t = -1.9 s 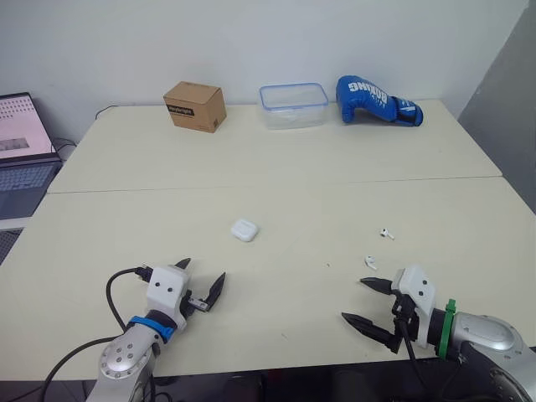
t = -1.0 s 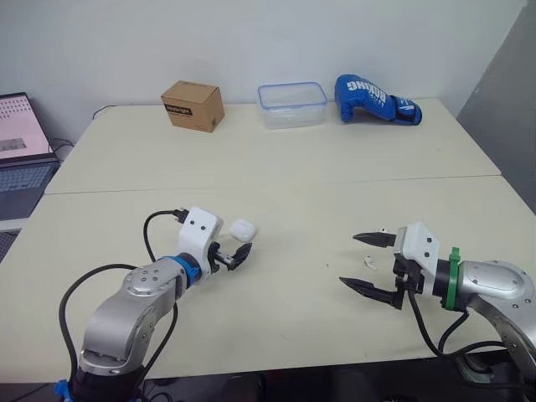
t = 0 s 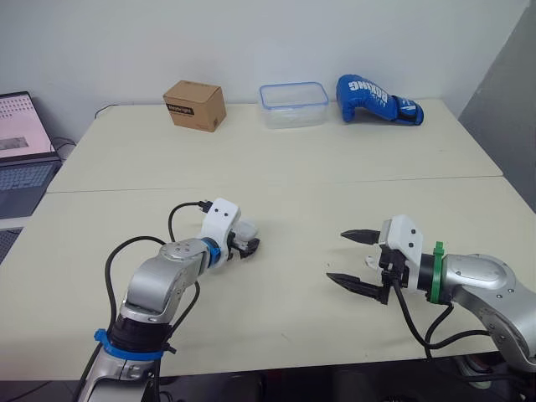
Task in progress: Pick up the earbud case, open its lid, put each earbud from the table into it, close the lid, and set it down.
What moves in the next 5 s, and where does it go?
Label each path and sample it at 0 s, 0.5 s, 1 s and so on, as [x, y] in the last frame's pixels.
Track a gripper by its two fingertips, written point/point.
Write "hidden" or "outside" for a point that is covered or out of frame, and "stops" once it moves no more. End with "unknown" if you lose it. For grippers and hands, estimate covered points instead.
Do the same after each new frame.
white earbud case: [245, 230] [245, 230] [246, 230] [247, 216] [253, 207] [275, 216] [283, 218] [284, 221] [284, 226] [286, 232] [291, 239]
left gripper: [230, 224]/[260, 240] [232, 223]/[261, 238] [237, 225]/[258, 237] [239, 206]/[258, 226] [247, 193]/[263, 220] [274, 200]/[280, 233] [284, 202]/[284, 240] [285, 203]/[287, 242] [281, 206]/[286, 249] [276, 210]/[284, 255] [271, 220]/[277, 255]
right gripper: [340, 234]/[326, 274] [343, 237]/[327, 276] [342, 238]/[326, 276] [334, 227]/[320, 256] [321, 219]/[308, 238] [295, 222]/[280, 234] [286, 223]/[272, 233] [285, 224]/[272, 233] [287, 228]/[275, 238] [289, 233]/[280, 243] [294, 237]/[292, 249]

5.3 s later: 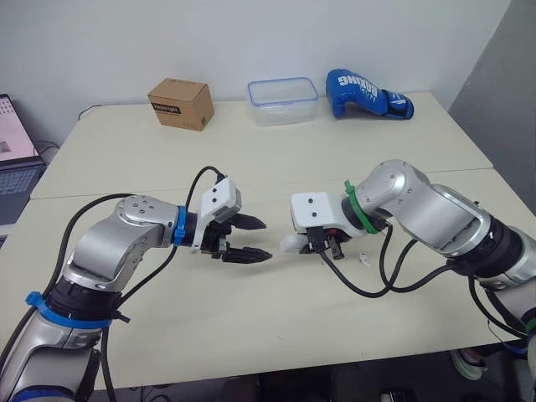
white earbud case: [295, 244] [282, 237] [276, 236] [277, 237] [277, 237] [273, 227] [267, 226] [275, 226] [278, 225] [274, 224] [270, 222]
left gripper: [267, 226]/[273, 255] [272, 229]/[277, 252] [273, 224]/[280, 249] [274, 227]/[280, 247] [275, 230]/[280, 246] [271, 224]/[275, 236] [267, 225]/[270, 236] [273, 225]/[277, 237] [277, 226]/[281, 238] [273, 227]/[277, 239] [269, 226]/[273, 238]
right gripper: [296, 240]/[299, 252] [286, 233]/[288, 246] [280, 232]/[282, 245] [280, 233]/[283, 245] [280, 234]/[283, 246] [290, 228]/[290, 251] [296, 214]/[289, 242] [293, 207]/[283, 233] [289, 202]/[278, 228] [305, 198]/[293, 223] [333, 196]/[323, 219]

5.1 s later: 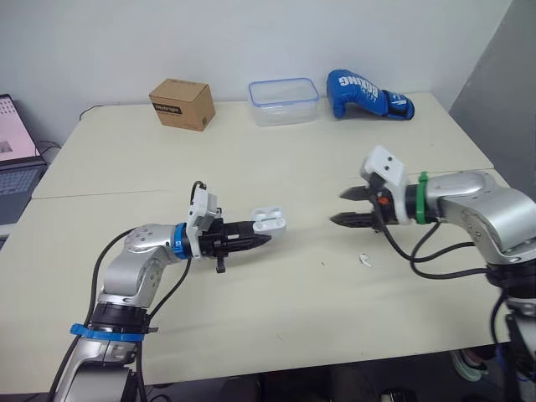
white earbud: [365, 260] [365, 260] [365, 260] [366, 261] [367, 261] [369, 262] [380, 266] [394, 271] stops
right gripper: [339, 196]/[329, 219] [360, 236]/[350, 258] [360, 249]/[350, 270] [362, 252]/[352, 270] [364, 255]/[357, 270] [367, 259]/[362, 270] [379, 263]/[375, 272] [394, 267]/[391, 274] [394, 264]/[393, 277] [394, 260]/[397, 282] [392, 263]/[397, 284]

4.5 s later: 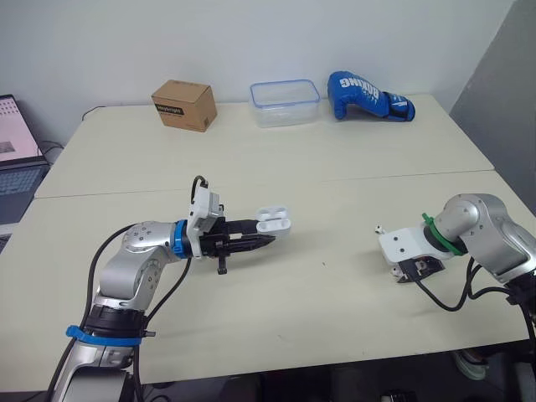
white earbud case: [273, 222] [273, 223] [273, 223] [274, 222] [272, 223] [269, 218] [269, 216] [275, 215] [277, 210] [274, 202] [276, 197]
white earbud: [395, 272] [395, 272] hidden hidden hidden [329, 258] [317, 233] [291, 198] [275, 180] [272, 181] [270, 183]
left gripper: [272, 225]/[276, 238] [272, 225]/[276, 238] [272, 226]/[276, 239] [273, 225]/[276, 238] [272, 227]/[276, 239] [269, 222]/[273, 234] [269, 219]/[273, 230] [274, 217]/[278, 229] [276, 212]/[280, 224] [274, 205]/[278, 216] [274, 201]/[278, 212]
right gripper: [394, 260]/[397, 281] [392, 263]/[397, 284] [390, 266]/[394, 285] [391, 269]/[394, 280] [391, 271]/[393, 277] [350, 259]/[349, 267] [315, 227]/[311, 237] [291, 192]/[283, 201] [276, 174]/[267, 183] [273, 175]/[264, 183] [272, 177]/[262, 184]

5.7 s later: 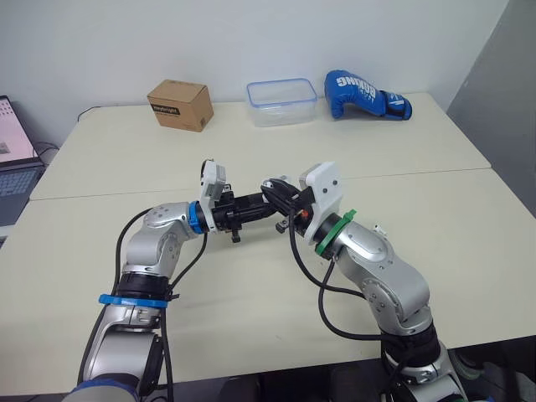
white earbud case: [278, 190] [278, 189] [278, 188] [273, 203] [270, 209] [269, 212] stops
white earbud: [268, 185] [271, 188] [271, 188] [265, 202] [262, 209] [260, 212] stops
white earbud: [380, 230] [380, 230] hidden [380, 230] [380, 230] [380, 230] [380, 230] [381, 235] [386, 256] [384, 264] [384, 263]
left gripper: [275, 195]/[279, 207] [276, 193]/[281, 203] [275, 193]/[279, 205] [271, 205]/[276, 217] [268, 212]/[273, 224] [267, 215]/[271, 227] stops
right gripper: [271, 179]/[260, 187] [281, 173]/[245, 198] [297, 165]/[274, 202] [374, 188]/[361, 221] [378, 208]/[366, 234] [380, 218]/[369, 240] [379, 222]/[371, 239] [379, 231]/[376, 240] [385, 251]/[385, 261] [382, 258]/[385, 269] [382, 253]/[389, 273]

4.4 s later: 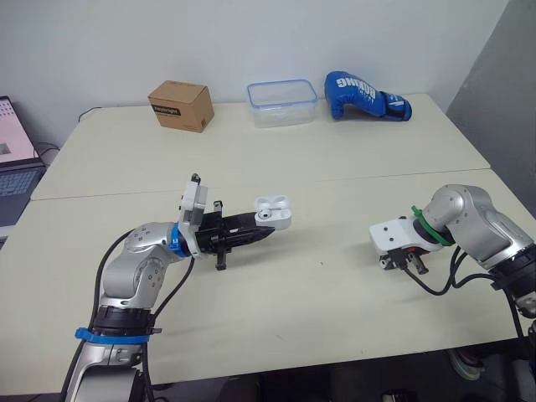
white earbud: [384, 264] [384, 263] hidden hidden hidden hidden hidden [327, 230] [306, 189] [291, 193] [279, 197]
right gripper: [382, 259]/[384, 268] [382, 253]/[389, 273] [381, 254]/[389, 274] [381, 255]/[389, 275] [381, 260]/[386, 271] [382, 264]/[385, 270] [378, 259]/[380, 265] [327, 225]/[322, 234] [306, 185]/[298, 192] [291, 188]/[284, 196] [280, 191]/[272, 199]

